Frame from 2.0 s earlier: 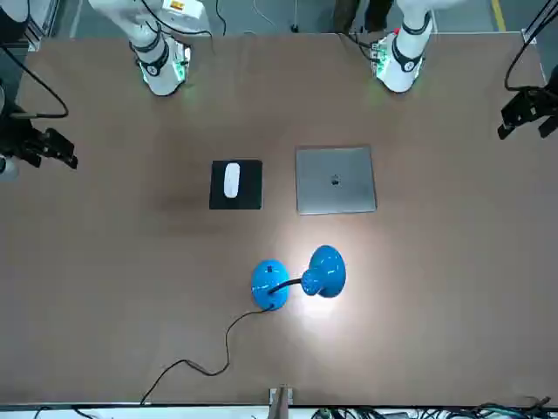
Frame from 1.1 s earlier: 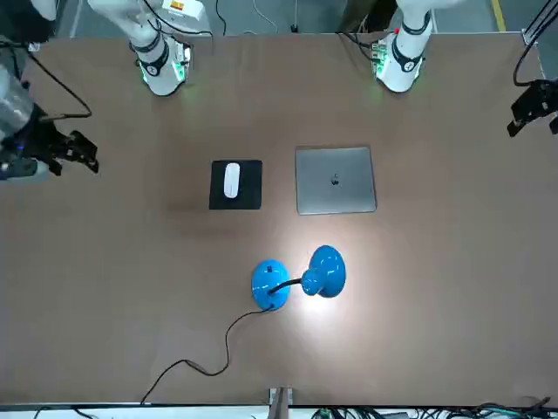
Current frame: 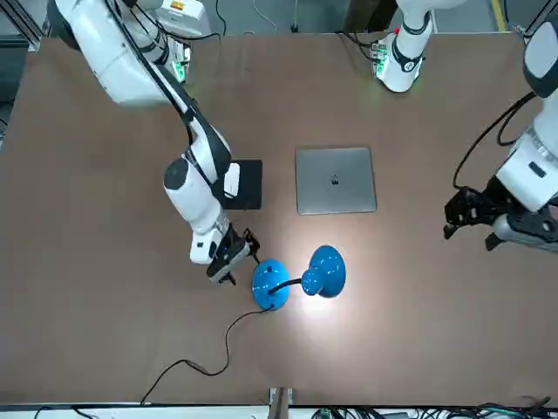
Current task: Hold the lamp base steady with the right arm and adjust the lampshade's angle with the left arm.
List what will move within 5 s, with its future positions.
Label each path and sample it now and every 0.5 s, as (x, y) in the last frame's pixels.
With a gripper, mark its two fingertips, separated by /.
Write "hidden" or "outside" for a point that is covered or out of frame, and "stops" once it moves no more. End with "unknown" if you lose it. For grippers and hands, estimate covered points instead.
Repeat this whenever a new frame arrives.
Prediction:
left gripper: (259, 264)/(235, 285) (266, 269)/(245, 291) (273, 274)/(255, 296) (278, 278)/(263, 301) stops
right gripper: (446, 238)/(488, 251) (417, 230)/(452, 255) (388, 222)/(417, 259) (362, 218)/(384, 264) (343, 230)/(362, 276) (324, 242)/(340, 288) (310, 249)/(324, 296) (308, 255)/(321, 302) (307, 256)/(318, 303) (303, 259)/(316, 305) (299, 260)/(311, 304)

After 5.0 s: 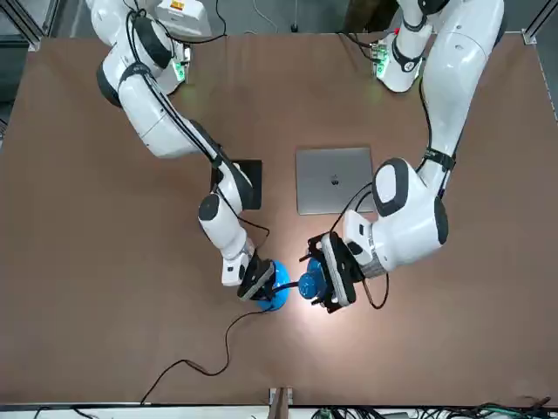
blue lampshade: (322, 276) (321, 272) (320, 270) (320, 268) (319, 265) (318, 261) (317, 254) (316, 250) (313, 246) (309, 242) (305, 236)
right gripper: (299, 260)/(311, 304) (298, 265)/(308, 301) (299, 266)/(307, 300) (298, 266)/(307, 298) (297, 265)/(308, 295) (296, 264)/(310, 291) (296, 261)/(312, 285) (296, 260)/(314, 280) (296, 259)/(315, 276) (296, 256)/(314, 270) (295, 248)/(312, 263)

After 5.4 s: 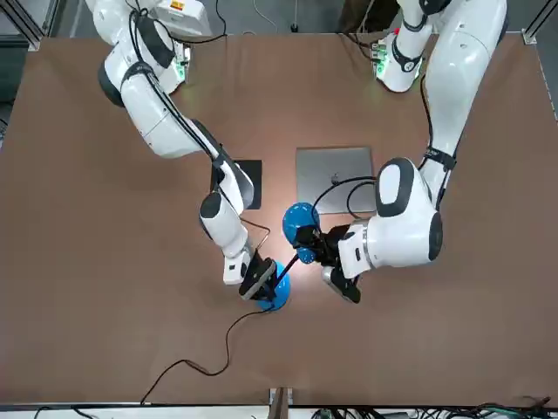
left gripper: (279, 278)/(267, 301) (279, 278)/(267, 301) (279, 278)/(267, 301) (279, 278)/(264, 305) (280, 278)/(262, 308) (280, 277)/(259, 309) (262, 269)/(237, 291) (206, 230)/(180, 246) (121, 191)/(111, 201) (56, 156)/(53, 164) (58, 161)/(54, 168)
right gripper: (294, 243)/(310, 257) (294, 235)/(310, 256) (311, 224)/(332, 251) (388, 204)/(418, 220) (466, 192)/(506, 203) (489, 195)/(528, 200) (506, 186)/(546, 187) (504, 180)/(542, 178) (502, 174)/(542, 171) stops

